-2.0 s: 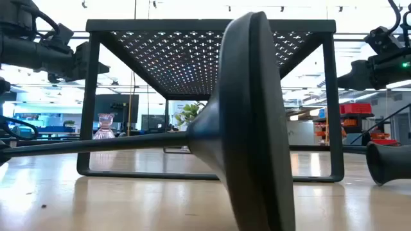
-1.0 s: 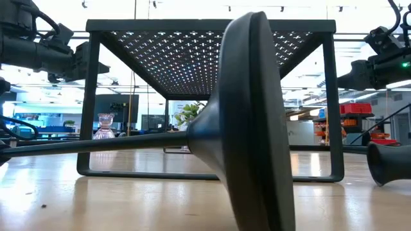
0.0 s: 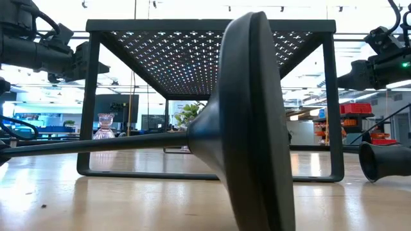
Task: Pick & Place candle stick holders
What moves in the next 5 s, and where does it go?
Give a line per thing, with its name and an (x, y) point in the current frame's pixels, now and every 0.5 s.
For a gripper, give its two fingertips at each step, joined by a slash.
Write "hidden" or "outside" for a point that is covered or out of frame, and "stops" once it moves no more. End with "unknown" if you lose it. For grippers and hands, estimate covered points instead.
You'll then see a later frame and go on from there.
pink ribbed glass candle holder: (105, 133) (105, 133) (105, 133) (105, 133) (105, 133) (105, 133) (105, 133) (107, 133) (104, 130) (132, 81) hidden
robot's left gripper: (103, 71)/(113, 67) (109, 76)/(117, 70) (98, 99)/(102, 95) (86, 124)/(92, 126) (94, 116)/(106, 120) (97, 119)/(111, 123) (102, 127)/(112, 130) (112, 128)/(117, 130) (112, 122)/(116, 123) (147, 65)/(150, 62) (175, 34)/(177, 28)

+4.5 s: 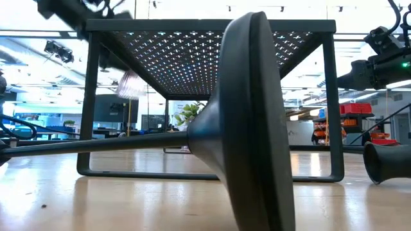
robot's left gripper: (147, 65)/(150, 62) (175, 34)/(177, 28) (206, 41)/(208, 36) (212, 41)/(214, 35) (223, 56)/(226, 51) (220, 62)/(223, 58) (220, 62)/(223, 58) (222, 69)/(225, 65) (227, 65)/(231, 60) (233, 56)/(238, 50) (243, 64)/(249, 58)

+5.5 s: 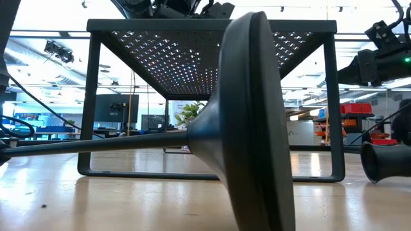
robot's left gripper: (246, 62)/(251, 56) (246, 63)/(252, 55) (243, 56)/(251, 45) (197, 55)/(203, 48) (153, 92)/(162, 93) (141, 106)/(152, 107) (143, 108)/(153, 107) (153, 123)/(161, 124) (167, 120)/(171, 120) (178, 116)/(180, 116) (188, 125)/(189, 125)

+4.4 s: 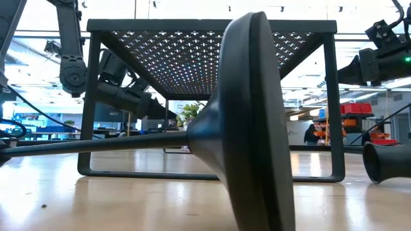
robot's left gripper: (177, 114)/(179, 114) (186, 125)/(187, 126) (192, 121)/(192, 121) (192, 121)/(192, 121) (191, 124)/(191, 124) (187, 124)/(186, 122) (192, 117)/(192, 117) (191, 121)/(190, 121) (193, 115)/(188, 114) (198, 115)/(194, 114) (197, 116)/(194, 115)

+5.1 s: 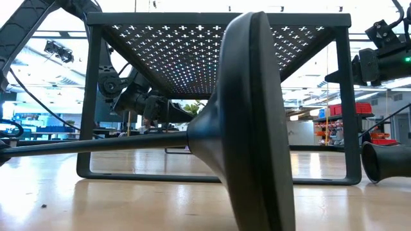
robot's left gripper: (197, 116)/(194, 115) (191, 121)/(191, 121) (192, 124)/(192, 124) (191, 127)/(191, 126) (191, 125)/(192, 121) (195, 120)/(196, 117) (197, 126)/(199, 124) (207, 123)/(208, 121) (200, 122)/(201, 117) (190, 96)/(191, 92) (192, 46)/(191, 38)

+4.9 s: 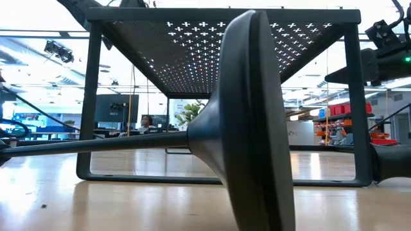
robot's left gripper: (190, 54)/(189, 47) (200, 33)/(199, 24) (213, 38)/(213, 28) (222, 46)/(221, 36) (225, 52)/(224, 43) (227, 48)/(226, 37) (228, 43)/(228, 31) (224, 37)/(223, 23) (176, 10)/outside (77, 27)/(73, 3) (36, 66)/(28, 50)

